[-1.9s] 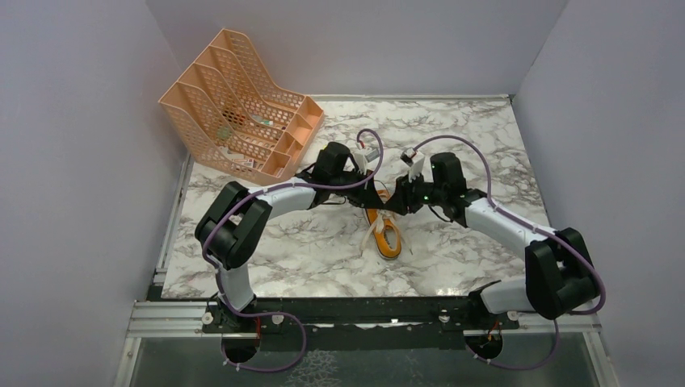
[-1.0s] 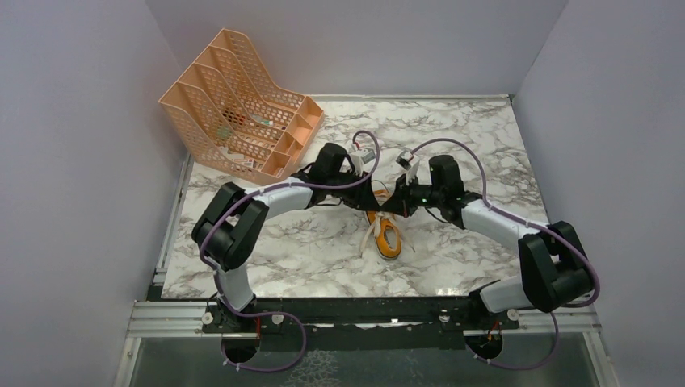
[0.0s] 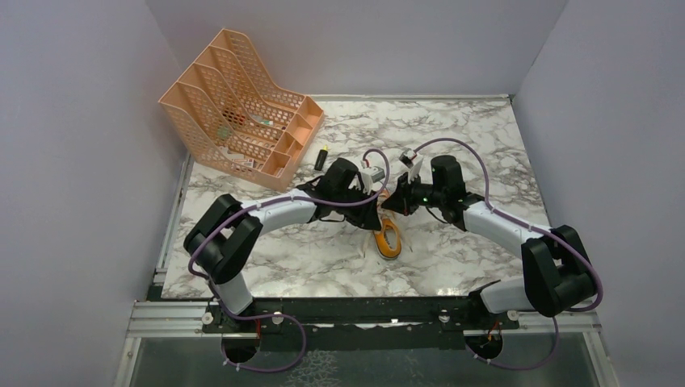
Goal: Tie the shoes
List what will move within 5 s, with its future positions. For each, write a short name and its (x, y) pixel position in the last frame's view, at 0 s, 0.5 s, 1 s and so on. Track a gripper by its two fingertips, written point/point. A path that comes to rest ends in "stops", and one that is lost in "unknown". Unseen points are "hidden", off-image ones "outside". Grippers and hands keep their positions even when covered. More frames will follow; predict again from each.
robot's left gripper: (377, 225)/(381, 228) (379, 228)/(382, 229) (372, 239)/(372, 239) (370, 242)/(370, 242) (365, 242)/(365, 242) (361, 242)/(361, 242) (364, 240)/(364, 240) (366, 237)/(366, 237) stops
robot's right gripper: (382, 204)/(382, 204) (382, 204)/(382, 204) (387, 201)/(387, 201) (396, 201)/(396, 201) (405, 205)/(405, 205) (398, 200)/(405, 201) (398, 211)/(410, 208) (399, 229)/(406, 228) (400, 232)/(401, 232) (393, 230)/(393, 230) (374, 237)/(376, 238)

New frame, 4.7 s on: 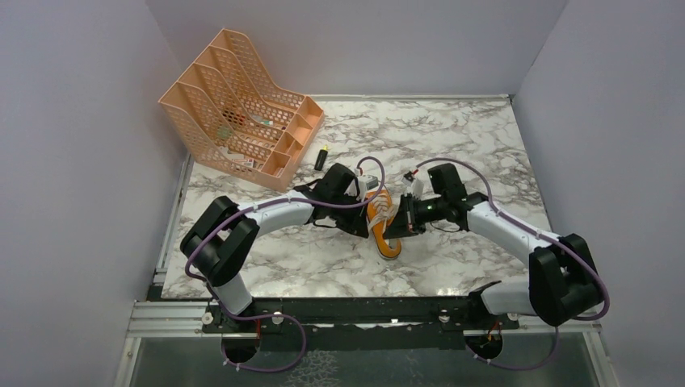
robot's left gripper: (368, 235)/(368, 235) (368, 235)/(368, 235) (366, 236)/(366, 236) (367, 236)/(367, 236) (367, 236)/(367, 236) (363, 245)/(363, 245) (358, 249)/(358, 249) (355, 247)/(355, 247) (350, 247)/(350, 247) stops
robot's right gripper: (384, 236)/(384, 236) (370, 229)/(378, 232) (396, 199)/(406, 205) (391, 201)/(396, 205) (391, 204)/(392, 205) (395, 202)/(395, 202) (402, 199)/(402, 199) (409, 200)/(409, 200) (412, 203)/(412, 203) (414, 205)/(414, 205) (417, 197)/(421, 200)

